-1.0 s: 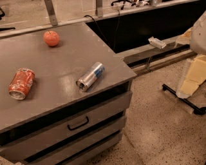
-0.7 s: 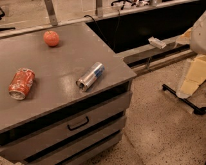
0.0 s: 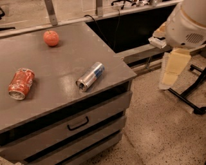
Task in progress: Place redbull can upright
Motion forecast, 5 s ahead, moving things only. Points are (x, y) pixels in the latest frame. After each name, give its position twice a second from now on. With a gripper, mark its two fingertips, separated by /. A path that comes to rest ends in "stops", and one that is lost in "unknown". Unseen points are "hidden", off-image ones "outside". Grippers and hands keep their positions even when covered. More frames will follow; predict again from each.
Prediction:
silver and blue Red Bull can: (90, 76) (90, 76) (90, 76) (90, 76) (90, 77) (90, 77) (93, 75) (96, 72) (99, 69) (93, 56) (88, 44)
robot gripper with yellow fingers: (164, 88)/(154, 35) (143, 81)/(126, 34) (123, 79)/(99, 38) (111, 84)/(81, 48) (102, 86)/(76, 60) (95, 88)/(77, 73) (94, 86)/(80, 74) (96, 82)/(83, 70) (98, 78)/(86, 66) (91, 63)/(82, 50) (84, 49)/(78, 34)

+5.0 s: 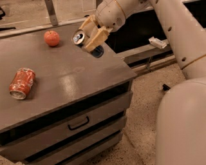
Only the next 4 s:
silver and blue Red Bull can: (88, 44) (85, 45) (82, 49) (80, 54) (81, 59) (85, 62) (86, 63) stops
robot gripper with yellow fingers: (84, 49)/(78, 34) (82, 51)/(77, 34) (78, 54)/(77, 37) (76, 57)/(77, 41) (77, 60)/(80, 46) (80, 62)/(83, 48) (84, 66)/(84, 48) (89, 70)/(84, 46) (99, 72)/(89, 39)

